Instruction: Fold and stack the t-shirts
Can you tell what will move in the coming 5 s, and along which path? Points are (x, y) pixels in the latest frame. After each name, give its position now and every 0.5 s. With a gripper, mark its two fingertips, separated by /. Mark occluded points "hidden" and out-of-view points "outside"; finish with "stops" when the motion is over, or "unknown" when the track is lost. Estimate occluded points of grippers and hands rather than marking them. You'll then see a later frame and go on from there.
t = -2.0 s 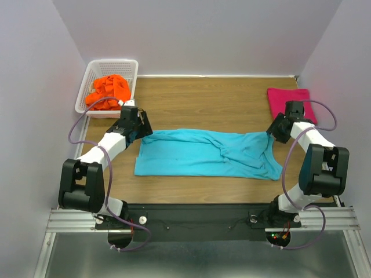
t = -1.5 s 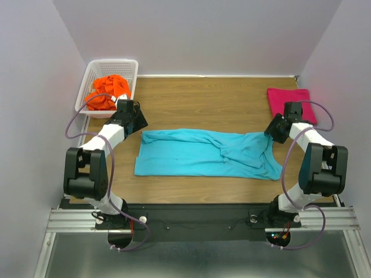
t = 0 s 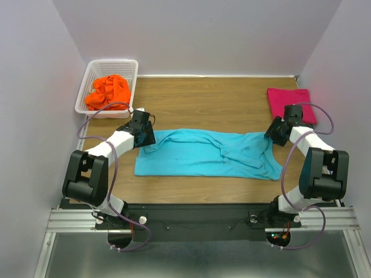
robot's left gripper: (142, 144)/(152, 142) (141, 143)/(150, 141) (142, 141)/(149, 139) (144, 142)/(148, 141) (144, 138)/(144, 138) (140, 133)/(140, 133) (138, 135)/(148, 133) (142, 146)/(152, 144) (145, 146)/(149, 145) (144, 144)/(144, 144) (139, 144)/(139, 144)
robot's right gripper: (266, 137)/(274, 141) (266, 138)/(273, 142) (266, 139)/(272, 143) (265, 140)/(269, 143) (267, 142)/(267, 142) (274, 137)/(274, 137) (270, 133)/(275, 136) (264, 146)/(269, 149) (262, 150)/(267, 153) (259, 155)/(264, 158) (259, 150)/(263, 153)

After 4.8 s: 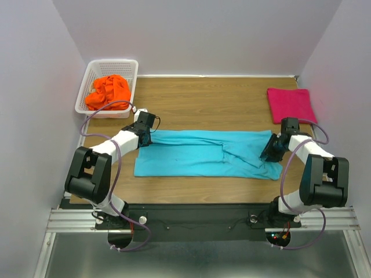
robot's left gripper: (141, 143)/(142, 143) (138, 144)/(139, 144) (139, 147)/(139, 147) (140, 147)/(140, 147) (140, 147)/(140, 147) (140, 147)/(140, 147) (140, 148)/(140, 148) (132, 150)/(144, 147) (141, 133)/(148, 131) (142, 140)/(146, 138) (138, 138)/(150, 134)
robot's right gripper: (260, 156)/(264, 159) (233, 137)/(238, 137) (215, 149)/(219, 146) (219, 147)/(223, 144) (220, 149)/(222, 148) (225, 148)/(225, 148) (230, 155)/(230, 155) (226, 157)/(231, 153) (246, 135)/(251, 135) (263, 135)/(267, 137) (264, 128)/(270, 132)

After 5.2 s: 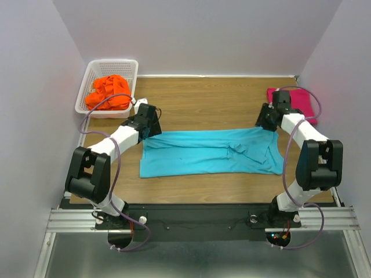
robot's right gripper: (254, 125)/(261, 128) (229, 138)/(235, 138) (229, 151)/(235, 152) (227, 151)/(233, 151) (245, 143)/(251, 144) (245, 148)/(250, 149) (243, 153)/(247, 154) (241, 160)/(245, 161) (245, 152)/(249, 154) (252, 150)/(255, 151) (251, 163)/(254, 163)

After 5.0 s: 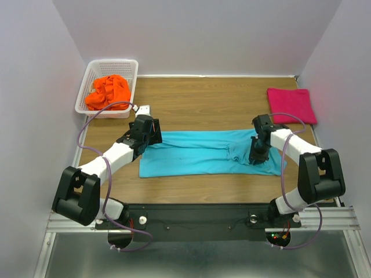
robot's left gripper: (143, 137)/(158, 136) (144, 137)/(159, 136) (144, 137)/(159, 135) (144, 136)/(159, 135) (144, 136)/(159, 135) (144, 136)/(159, 135) (144, 137)/(159, 136) (144, 139)/(158, 138) (151, 136)/(154, 135) (147, 147)/(149, 146) (134, 152)/(145, 149)
robot's right gripper: (251, 163)/(254, 163) (252, 164)/(254, 165) (257, 154)/(260, 155) (256, 162)/(259, 164) (255, 164)/(258, 165) (253, 169)/(256, 170) (248, 145)/(251, 146) (233, 155)/(234, 156) (232, 163)/(233, 163) (233, 162)/(234, 162) (237, 156)/(240, 157)

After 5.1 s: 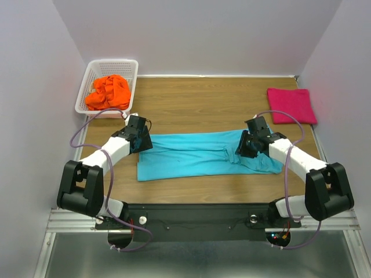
turquoise t-shirt: (209, 154) (209, 152) (208, 137) (208, 124) (208, 126) (208, 126) (208, 126) (208, 126) (207, 128) (204, 132) (209, 126)
robot's left gripper: (134, 150)/(148, 146) (147, 139)/(162, 138) (153, 140)/(166, 137) (166, 152)/(178, 149) (154, 149)/(168, 145) (147, 155)/(162, 151) (150, 155)/(158, 153) (155, 153)/(156, 153) (155, 153)/(155, 153) (147, 155)/(147, 155) (160, 131)/(160, 131)
robot's right gripper: (237, 152)/(241, 154) (246, 154)/(252, 157) (239, 120)/(246, 122) (229, 102)/(236, 102) (197, 137)/(201, 136) (192, 165)/(198, 161) (184, 176)/(190, 168) (186, 182)/(191, 173) (187, 179)/(187, 179) (186, 185)/(186, 185) (205, 160)/(205, 160)

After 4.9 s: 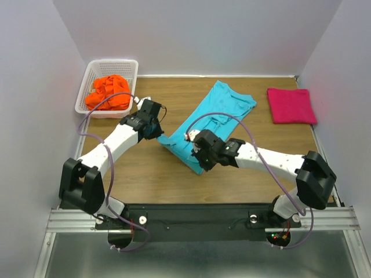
turquoise t-shirt: (209, 126) (212, 123) (213, 122) (213, 121) stops
robot's left gripper: (157, 134)/(157, 134) (173, 121)/(173, 121) (180, 117)/(180, 117) (181, 119)/(181, 119) (183, 113)/(183, 113) (185, 116)/(185, 116) (185, 114)/(185, 114) (174, 112)/(188, 110) (178, 115)/(184, 114) (177, 135)/(180, 134) (177, 134)/(180, 134)
robot's right gripper: (202, 165)/(202, 165) (218, 145)/(218, 145) (224, 141)/(224, 141) (225, 141)/(225, 141) (227, 135)/(227, 135) (228, 137)/(228, 137) (228, 133)/(228, 133) (226, 135)/(232, 131) (217, 132)/(226, 126) (224, 133)/(233, 127) (222, 119)/(232, 115)

